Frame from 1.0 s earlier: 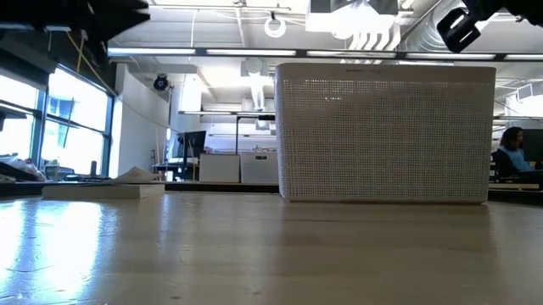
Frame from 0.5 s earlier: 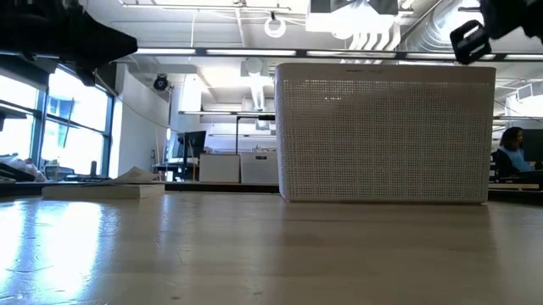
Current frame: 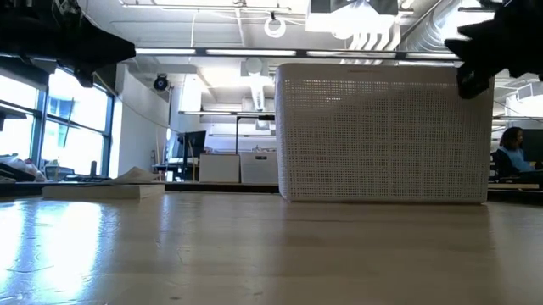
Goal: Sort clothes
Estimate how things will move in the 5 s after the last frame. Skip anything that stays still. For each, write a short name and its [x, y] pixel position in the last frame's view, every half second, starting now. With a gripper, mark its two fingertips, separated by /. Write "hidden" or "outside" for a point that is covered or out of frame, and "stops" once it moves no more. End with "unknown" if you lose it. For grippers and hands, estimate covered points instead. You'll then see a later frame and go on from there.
white perforated basket: [385, 133] [376, 127] [372, 136] stops
robot's left gripper: [137, 51]/[136, 47] [137, 51]/[136, 48] [134, 68]/[133, 65] [133, 73]/[132, 70] [141, 76]/[141, 75] [142, 76]/[142, 75] [142, 73]/[142, 72] [145, 78]/[145, 77] [146, 80]/[146, 80] [146, 81]/[146, 80] [134, 67]/[133, 66]
robot's right gripper: [456, 49]/[445, 60] [418, 98]/[415, 106] [420, 95]/[415, 103] [436, 79]/[429, 86] [430, 91]/[425, 98] [435, 91]/[428, 98] [436, 81]/[429, 89] stops

